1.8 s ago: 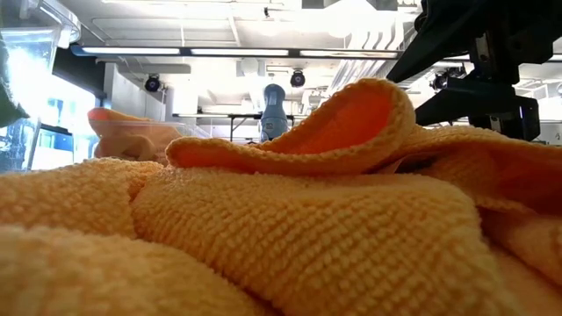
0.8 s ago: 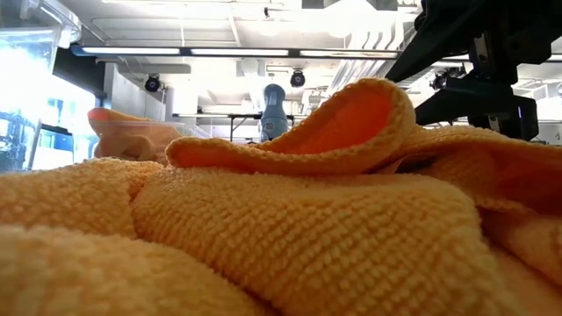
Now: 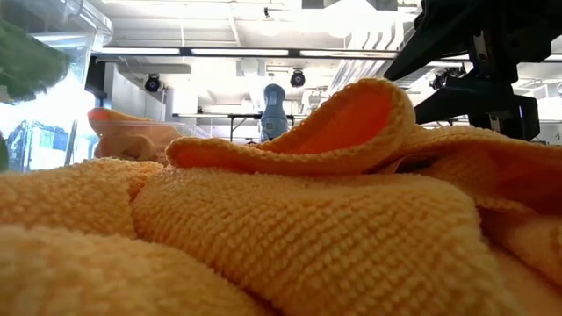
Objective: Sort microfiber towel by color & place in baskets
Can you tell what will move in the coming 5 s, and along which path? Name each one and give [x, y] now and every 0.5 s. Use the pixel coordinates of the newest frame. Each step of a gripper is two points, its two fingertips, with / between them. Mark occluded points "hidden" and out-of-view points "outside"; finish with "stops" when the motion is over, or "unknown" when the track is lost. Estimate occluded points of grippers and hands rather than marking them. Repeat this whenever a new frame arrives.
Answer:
green microfiber towel: [26, 63] [26, 61] [22, 83] [22, 89] [22, 90] [21, 92] [18, 102] [18, 97] stops
robot's right gripper: [388, 83]/[404, 122] [388, 82]/[404, 122] outside outside outside outside outside outside outside [436, 9]/[435, 10] [484, 71]/[484, 72]

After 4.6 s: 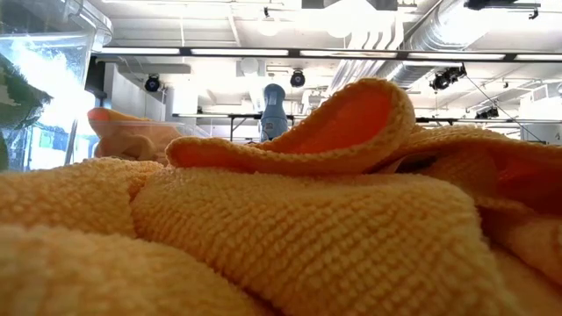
yellow microfiber towel: [386, 149] [386, 149] [386, 149] [386, 149] [386, 149] [395, 132] [328, 88] [251, 68] [185, 54] [157, 68] [133, 94]
yellow microfiber towel: [250, 241] [250, 241] [250, 241] [250, 241] [250, 241] [255, 241] [265, 244] stops
robot's left gripper: outside outside [311, 36]/[318, 22] [306, 162]/[311, 161] [292, 230]/[296, 234] [319, 67]/[320, 67] outside outside outside outside [167, 43]/[167, 43]
robot's right gripper: [469, 8]/[469, 10] [481, 80]/[481, 80] [473, 105]/[473, 105] [472, 107]/[472, 107] [469, 103]/[469, 103] [468, 103]/[468, 103] [466, 109]/[466, 109] [464, 129]/[464, 129] [470, 137]/[470, 137] [460, 136]/[460, 136] [457, 136]/[457, 136]

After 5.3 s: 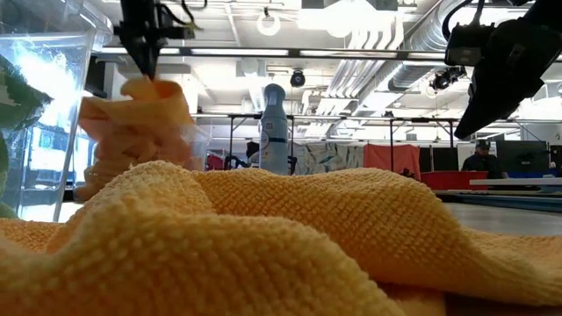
yellow microfiber towel: [136, 107] [141, 120] [144, 136] [145, 150] [144, 149] [143, 145] [143, 136] stops
robot's left gripper: [149, 80]/[149, 80] [150, 121]/[150, 121] [150, 150]/[150, 150] [150, 176]/[150, 176] [149, 181]/[151, 181] [149, 172]/[159, 171] [159, 123]/[168, 120] [172, 90]/[181, 86] [209, 55]/[215, 50] [259, 35]/[264, 31] [269, 85]/[276, 80]

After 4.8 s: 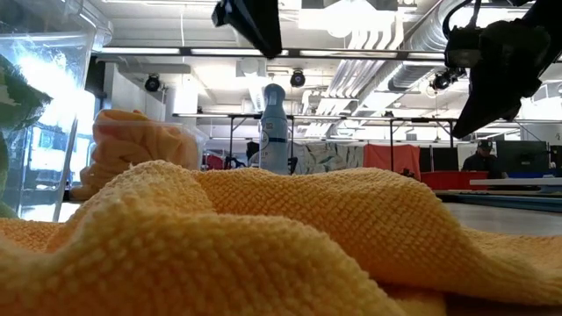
yellow microfiber towel: [265, 244] [265, 244] [265, 244] [265, 244] [265, 245] [280, 218] [301, 151] [201, 106] [150, 82] [159, 85] [130, 102]
robot's left gripper: [272, 58]/[277, 55] [278, 113]/[289, 108] [288, 74]/[296, 56] [320, 119]/[323, 108] [331, 189]/[335, 188] [334, 161]/[335, 161] [295, 58]/[295, 58] [200, 39]/[200, 39] [151, 31]/[151, 31] [155, 44]/[155, 44] [135, 67]/[135, 67]
robot's right gripper: [454, 135]/[454, 135] [467, 142]/[467, 142] [470, 144]/[470, 144] [468, 142]/[468, 142] [468, 142]/[468, 142] [468, 142]/[468, 142] [469, 143]/[469, 143] [473, 147]/[473, 147] [470, 146]/[470, 146] [462, 143]/[462, 143] [461, 143]/[461, 143]

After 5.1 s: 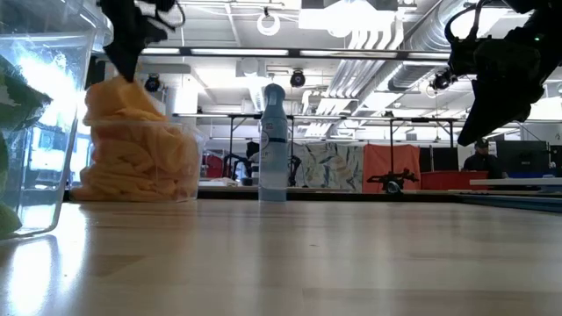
yellow microfiber towel: [143, 136] [143, 147] [143, 156] [142, 158] [142, 153] stops
yellow microfiber towel: [124, 105] [130, 133] [131, 145] [129, 147] [125, 135] [125, 130] stops
robot's left gripper: [129, 80]/[129, 80] [144, 137]/[144, 137] [143, 160]/[147, 159] [140, 165]/[150, 164] [147, 128]/[156, 126] [157, 103]/[165, 100] [210, 61]/[210, 61] [232, 37]/[232, 37] [194, 78]/[194, 78] [160, 68]/[160, 68] [152, 70]/[152, 70]

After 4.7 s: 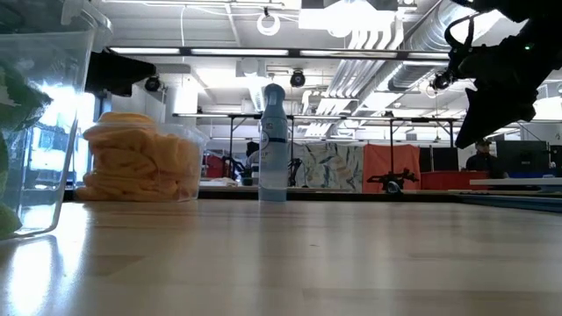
robot's left gripper: [154, 67]/[154, 67] [149, 69]/[149, 69] [135, 59]/[135, 59] [135, 70]/[135, 70] stops
robot's right gripper: [457, 145]/[457, 145] [455, 147]/[455, 147] [455, 147]/[455, 147] [456, 147]/[456, 147] [445, 153]/[445, 153] [455, 139]/[455, 139] [470, 74]/[470, 74] [470, 47]/[470, 47] [463, 47]/[463, 47] [459, 66]/[459, 66] [458, 67]/[458, 67]

